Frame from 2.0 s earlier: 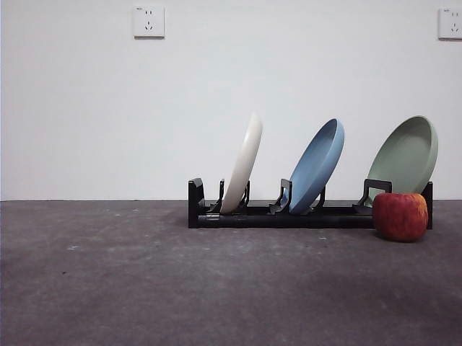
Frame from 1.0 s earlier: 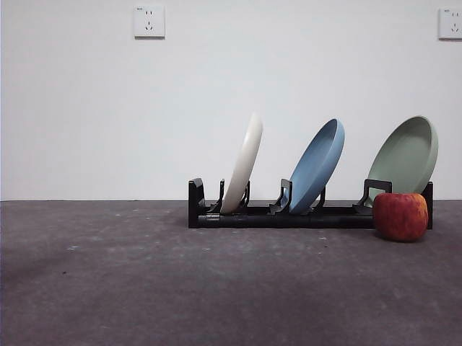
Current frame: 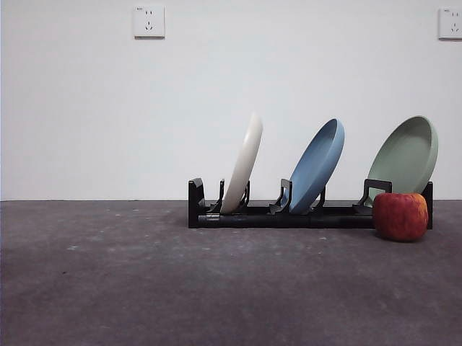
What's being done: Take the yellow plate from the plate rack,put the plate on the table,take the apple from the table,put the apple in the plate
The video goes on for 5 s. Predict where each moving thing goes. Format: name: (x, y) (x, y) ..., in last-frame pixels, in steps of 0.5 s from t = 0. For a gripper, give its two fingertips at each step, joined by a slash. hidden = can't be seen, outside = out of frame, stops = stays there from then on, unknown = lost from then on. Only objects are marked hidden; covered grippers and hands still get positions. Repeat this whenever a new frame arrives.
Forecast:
cream-colored plate: (242, 164) (242, 164) (242, 164) (242, 164) (242, 164) (244, 161) (220, 73) (224, 70) (237, 245) (238, 253) (240, 256)
left gripper: outside outside (207, 56)/(248, 19) (230, 133)/(271, 112) (248, 131)/(269, 128) (258, 126)/(265, 126) (238, 29)/(246, 31) (266, 46)/(271, 48) (282, 255)/(282, 265) (311, 253)/(316, 257) outside

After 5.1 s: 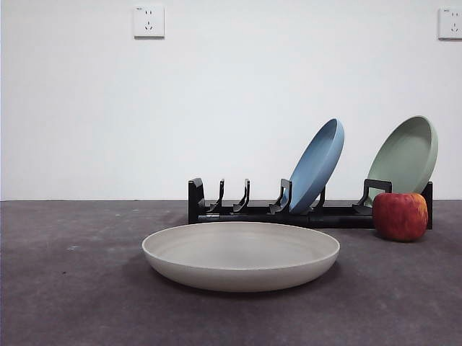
red apple: (400, 217) (400, 217) (400, 217) (399, 210) (365, 182) (284, 175) (254, 230) stops
right gripper: outside (369, 178)/(430, 190) (366, 203)/(430, 209) (372, 205)/(425, 206) (337, 174)/(394, 178) (252, 166)/(315, 170) (220, 225)/(287, 219) (215, 223)/(288, 219) (252, 124)/(322, 146) (375, 43)/(443, 98) outside

